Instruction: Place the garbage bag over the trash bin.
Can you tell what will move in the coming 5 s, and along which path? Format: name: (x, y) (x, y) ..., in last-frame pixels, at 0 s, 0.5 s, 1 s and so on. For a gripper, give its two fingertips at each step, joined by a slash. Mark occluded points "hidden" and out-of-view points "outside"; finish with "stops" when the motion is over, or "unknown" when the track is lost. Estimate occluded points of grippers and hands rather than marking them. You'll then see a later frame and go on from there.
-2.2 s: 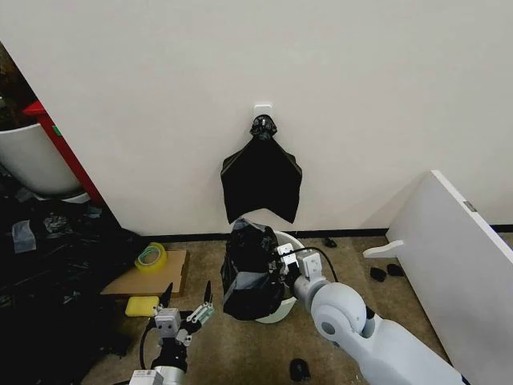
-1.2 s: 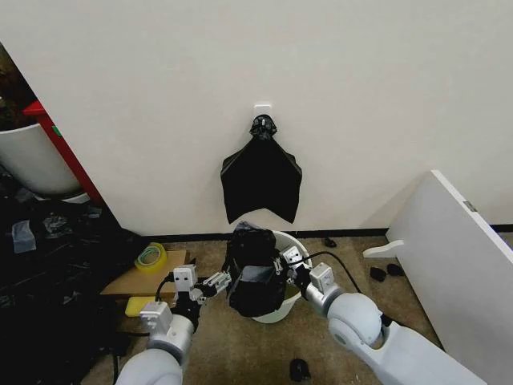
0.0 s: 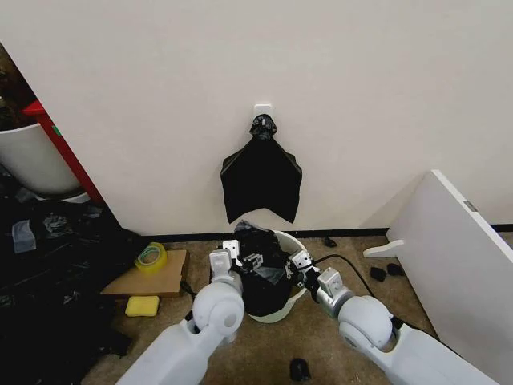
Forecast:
black garbage bag: (261, 270) (261, 270) (261, 270) (261, 271) (259, 271) (260, 261) (262, 254) (264, 254) (265, 261) (271, 270) (277, 279)
white trash bin: (270, 277) (270, 277) (270, 277) (269, 277) (266, 275) (263, 271) (260, 266) (256, 261) (260, 258) (265, 263) (271, 269)
robot's left gripper: (229, 257)/(257, 254) (223, 265)/(250, 261) (217, 261)/(239, 257) (221, 265)/(240, 260) (229, 266)/(233, 265) (227, 263)/(228, 262) (220, 256)/(222, 255) (220, 254)/(221, 254) (222, 244)/(224, 244) (233, 245)/(235, 245) (235, 246)/(236, 246)
robot's right gripper: (278, 253)/(278, 253) (279, 252)/(279, 253) (279, 250)/(279, 250) (278, 250)/(278, 250) (277, 250)/(277, 251) (283, 243)/(283, 243) (310, 238)/(309, 238) (314, 239)/(305, 244) (317, 214)/(293, 232) (301, 215)/(276, 234) (288, 227)/(277, 235)

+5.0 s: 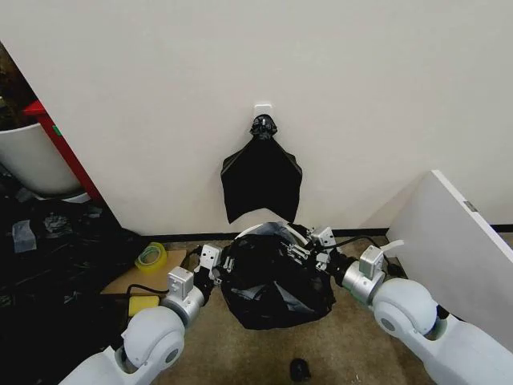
black garbage bag: (277, 279) (277, 281) (273, 282) (274, 285) (274, 288) (274, 289) (271, 287) (267, 283) (265, 279) (268, 276) (272, 272)
white trash bin: (271, 269) (272, 270) (273, 283) (273, 287) (272, 288) (271, 288) (269, 287) (266, 286) (263, 284) (265, 282) (266, 281)
robot's left gripper: (235, 246)/(236, 246) (236, 248)/(238, 248) (240, 253)/(242, 254) (244, 256)/(246, 257) (245, 252)/(247, 253) (244, 252)/(246, 254) (241, 253)/(243, 254) (229, 256)/(230, 257) stops
robot's right gripper: (288, 227)/(277, 235) (284, 231)/(284, 231) (287, 219)/(287, 219) (286, 220)/(285, 220) (290, 234)/(289, 234) (297, 234)/(294, 238) (308, 226)/(297, 235) (316, 244)/(299, 251) (316, 258)/(300, 266) (305, 264)/(299, 268) (304, 266)/(304, 266)

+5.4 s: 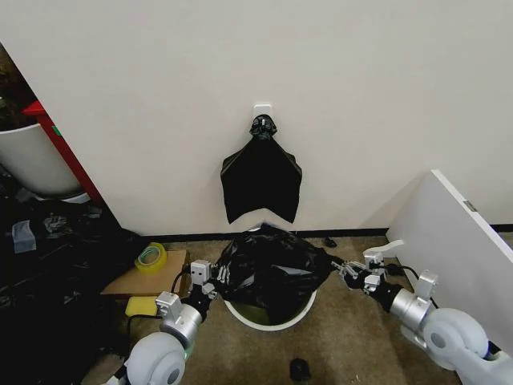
black garbage bag: (274, 269) (275, 267) (267, 263) (270, 267) (275, 272) (276, 273) (277, 274) (273, 270) (267, 261) (266, 257) (262, 260)
robot's left gripper: (229, 254)/(231, 255) (230, 249)/(232, 249) (223, 250)/(225, 250) (231, 249)/(232, 249) (241, 245)/(243, 246) (245, 244)/(246, 245) (245, 245)/(247, 246) (244, 245)/(245, 245) (230, 246)/(231, 245) (231, 251)/(232, 251) (224, 254)/(226, 253)
robot's right gripper: (324, 255)/(323, 255) (324, 267)/(324, 267) (336, 260)/(329, 264) (316, 245)/(295, 255) (299, 278)/(273, 293) (303, 274)/(278, 283) (296, 282)/(285, 286) (290, 284)/(290, 284) (287, 255)/(287, 256) (284, 266)/(284, 266) (281, 285)/(281, 285)

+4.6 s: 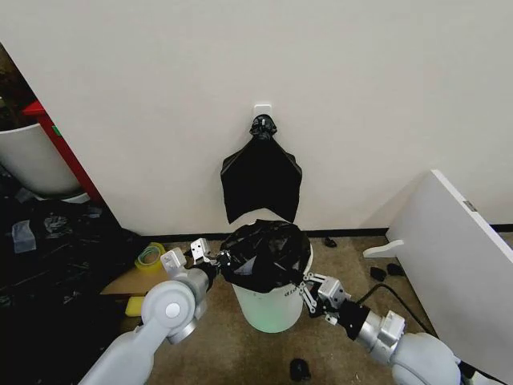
black garbage bag: (265, 256) (261, 261) (264, 269) (273, 273) (267, 264) (254, 255) (252, 259) (258, 274) (261, 280) (266, 289) (268, 291)
white trash bin: (269, 275) (265, 280) (266, 281) (272, 283) (267, 273) (254, 261) (252, 261) (258, 271) (261, 275) (266, 282) (268, 283)
robot's left gripper: (229, 251)/(230, 250) (224, 253)/(225, 253) (226, 253)/(227, 252) (232, 255)/(234, 254) (227, 250)/(228, 250) (215, 243)/(217, 242) (215, 235)/(217, 235) (230, 236)/(232, 237) (233, 239)/(235, 240) (240, 245)/(242, 246) (244, 247)/(245, 248)
robot's right gripper: (282, 269)/(282, 269) (282, 294)/(282, 294) (287, 313)/(287, 313) (298, 319)/(298, 319) (299, 311)/(298, 319) (311, 291)/(305, 320) (333, 237)/(319, 258) (328, 235)/(321, 243) (326, 236)/(313, 236) (314, 242)/(304, 245) (305, 246)/(301, 248)

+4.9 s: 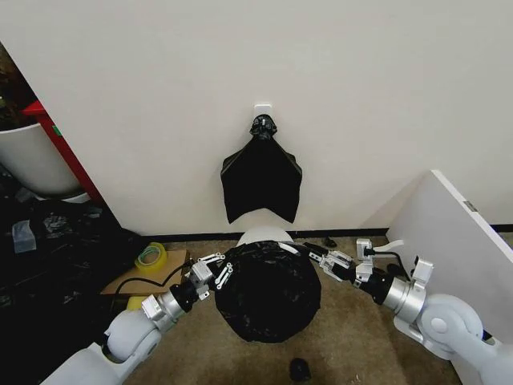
black garbage bag: (268, 291) (269, 290) (274, 290) (274, 291) (275, 291) (275, 291) (276, 292) (278, 293) (281, 294) (280, 292) (269, 280)
white trash bin: (268, 283) (269, 282) (274, 282) (274, 282) (275, 282) (275, 282) (276, 282) (278, 283) (281, 284) (280, 283) (269, 277)
robot's left gripper: (244, 247)/(245, 249) (245, 246)/(246, 248) (250, 247)/(251, 249) (257, 249)/(258, 251) (252, 248)/(253, 250) (252, 248)/(253, 250) (254, 250)/(255, 252) (254, 248)/(255, 250) (258, 250)/(259, 252) (256, 249)/(257, 250) (246, 244)/(247, 246)
robot's right gripper: (306, 245)/(301, 247) (303, 249)/(303, 249) (308, 243)/(308, 243) (307, 246)/(307, 247) (317, 228)/(315, 228) (315, 245)/(310, 251) (310, 247)/(308, 250) (309, 251)/(309, 251) (312, 246)/(312, 246) (315, 245)/(314, 246) (333, 233)/(325, 239)

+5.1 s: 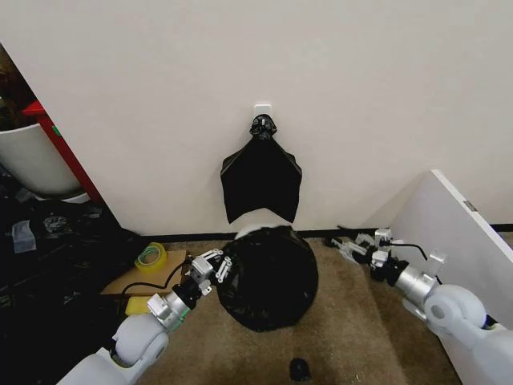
black garbage bag: (267, 278) (272, 272) (278, 266) (286, 268) (295, 275) (298, 279) (302, 284) (307, 287) (308, 287) (310, 287) (314, 288)
white trash bin: (267, 275) (272, 271) (278, 267) (286, 269) (295, 275) (298, 279) (302, 284) (307, 287) (308, 287) (310, 287) (314, 288)
robot's left gripper: (239, 241)/(241, 242) (224, 236)/(226, 236) (233, 239)/(234, 239) (253, 246)/(255, 246) (258, 249)/(260, 249) (261, 251)/(262, 251) (264, 253)/(266, 253) (268, 254)/(269, 255) (270, 254)/(272, 254) (272, 253)/(274, 254) (277, 254)/(278, 254)
robot's right gripper: (337, 227)/(325, 233) (338, 221)/(308, 223) (301, 246)/(287, 249) (286, 266)/(286, 266) (281, 267)/(281, 267) (285, 273)/(285, 273) (285, 272)/(285, 272) (287, 271)/(286, 271) (288, 271)/(288, 271) (287, 268)/(287, 268) (286, 268)/(285, 268)

